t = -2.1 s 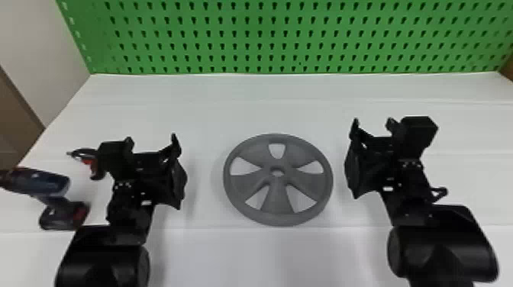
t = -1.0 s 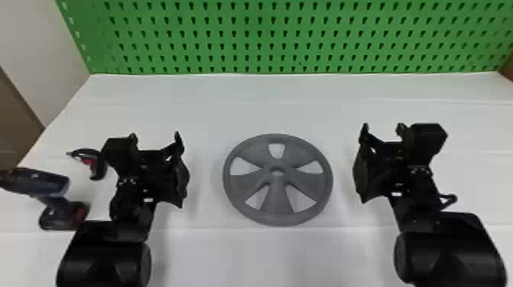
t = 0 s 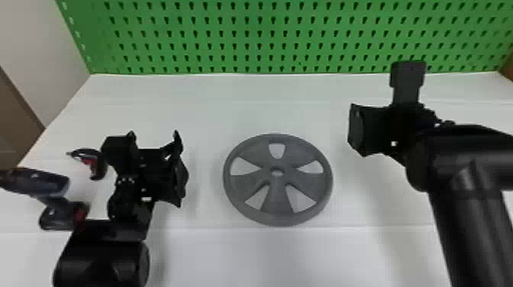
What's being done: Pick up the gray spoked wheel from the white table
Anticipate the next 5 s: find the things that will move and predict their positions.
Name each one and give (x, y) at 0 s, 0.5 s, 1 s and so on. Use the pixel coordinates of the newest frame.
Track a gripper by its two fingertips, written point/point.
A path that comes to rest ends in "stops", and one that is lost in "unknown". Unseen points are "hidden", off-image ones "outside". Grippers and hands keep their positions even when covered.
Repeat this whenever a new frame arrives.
robot's right gripper: (355, 112)/(383, 111) (352, 127)/(379, 125) (352, 145)/(378, 144) (354, 163)/(380, 160) (354, 170)/(379, 167) (355, 170)/(380, 167) (351, 170)/(376, 165) (346, 164)/(371, 159) (343, 157)/(369, 151) (332, 152)/(358, 148) (310, 157)/(336, 152)

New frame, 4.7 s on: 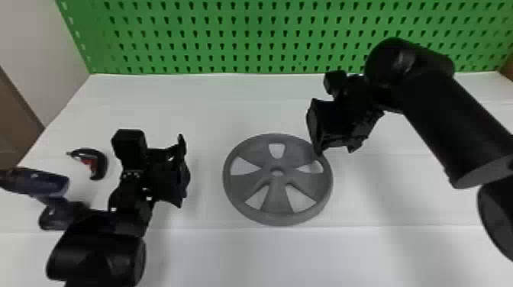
robot's right gripper: (320, 155)/(346, 151) (307, 153)/(333, 149) (307, 148)/(334, 145) (310, 160)/(337, 157) (315, 157)/(340, 154) (320, 157)/(344, 154) (321, 158)/(345, 154) (322, 164)/(346, 161) (317, 165)/(340, 161) (316, 169)/(339, 163) (315, 170)/(337, 164)

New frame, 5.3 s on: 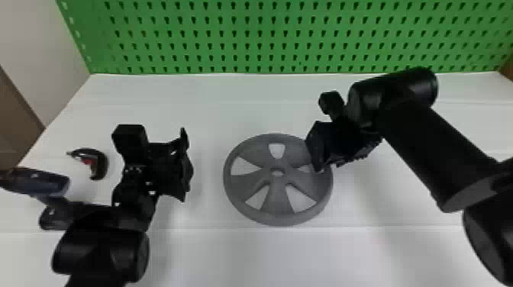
gray spoked wheel: (277, 179) (280, 187) (282, 188) (287, 170) (293, 144) (299, 121) (305, 98) (309, 100) (313, 102) (317, 104) (316, 113)
robot's left gripper: (147, 131)/(186, 132) (146, 130)/(186, 132) (146, 130)/(185, 132) (144, 134)/(183, 134) (142, 136)/(181, 136) (136, 135)/(176, 135) (130, 129)/(171, 128) (129, 125)/(170, 124) (136, 124)/(177, 124) (142, 122)/(183, 123) (146, 122)/(187, 124)
robot's right gripper: (316, 170)/(334, 166) (324, 171)/(327, 170) (325, 171)/(328, 170) (332, 159)/(335, 159) (343, 133)/(346, 133) (358, 107)/(362, 108) (354, 99)/(358, 99) (363, 97)/(367, 97) (370, 101)/(374, 101) (377, 109)/(382, 109) (376, 116)/(380, 116)

